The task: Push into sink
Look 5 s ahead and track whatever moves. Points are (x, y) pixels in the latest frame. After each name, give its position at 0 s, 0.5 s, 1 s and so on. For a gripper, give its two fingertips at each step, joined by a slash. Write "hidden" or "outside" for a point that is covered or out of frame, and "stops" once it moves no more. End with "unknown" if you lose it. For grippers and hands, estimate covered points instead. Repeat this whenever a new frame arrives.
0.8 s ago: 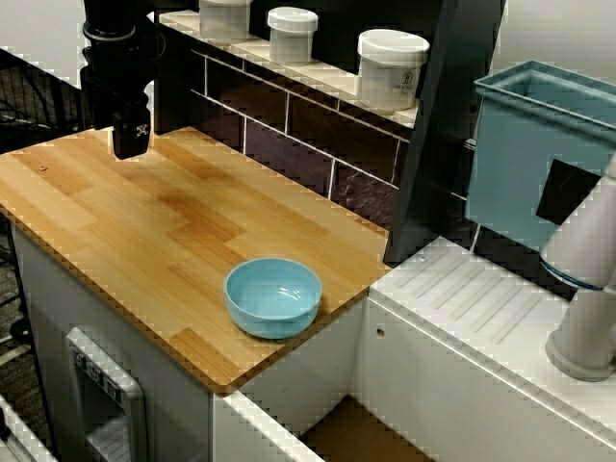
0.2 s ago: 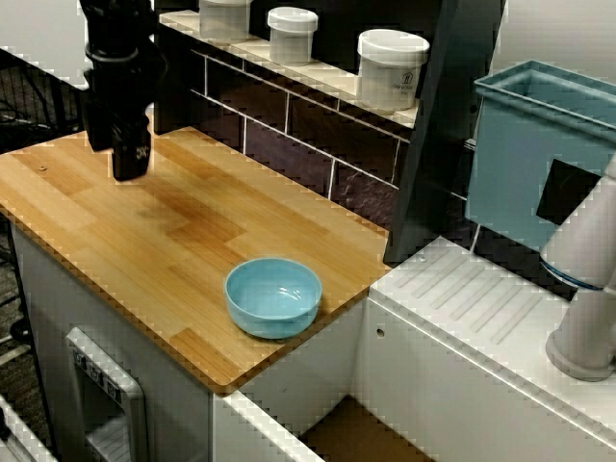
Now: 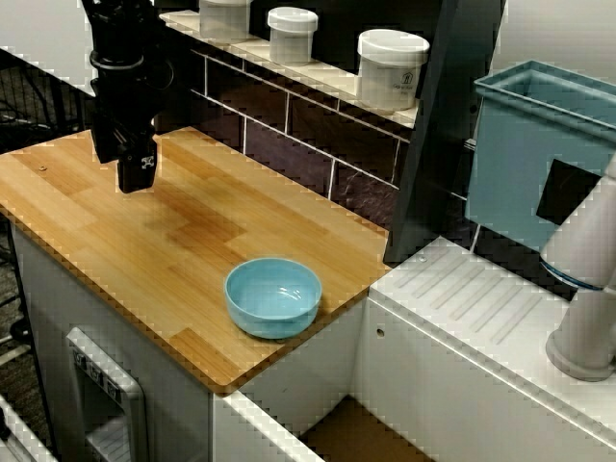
light blue bowl: (273, 297) (273, 297) (273, 297) (273, 297) (273, 297) (283, 301) (380, 399) (365, 445) (348, 446) stops
black robot gripper: (138, 191)/(131, 186) (165, 227)/(158, 221) (187, 244)/(180, 238) (204, 258)/(196, 252) (210, 267)/(202, 261) (230, 275)/(222, 269) (281, 303)/(273, 297) (317, 337)/(308, 331) (312, 342)/(303, 335) (307, 341)/(298, 334) (307, 341)/(298, 334)

